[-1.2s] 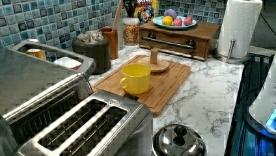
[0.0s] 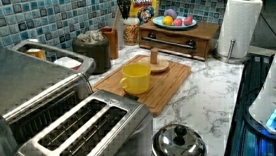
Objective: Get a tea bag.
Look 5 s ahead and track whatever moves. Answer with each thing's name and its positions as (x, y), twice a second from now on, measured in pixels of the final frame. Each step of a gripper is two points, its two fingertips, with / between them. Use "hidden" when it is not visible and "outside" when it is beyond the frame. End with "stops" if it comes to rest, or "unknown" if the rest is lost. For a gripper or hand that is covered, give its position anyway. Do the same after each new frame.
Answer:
small tea bag: (89, 35) (89, 35) (89, 35) (89, 35) (89, 35) (89, 35) (89, 35) (89, 34) (91, 29) (97, 19) (104, 8)
black robot gripper: (125, 19)/(127, 19) (111, 22)/(124, 22) (99, 23)/(122, 23) (87, 23)/(109, 24) (85, 29)/(107, 29) (86, 32)/(106, 32) (86, 34)/(102, 33) (85, 34)/(93, 33) (88, 29)/(90, 28) (94, 18)/(96, 17) (100, 7)/(102, 7)

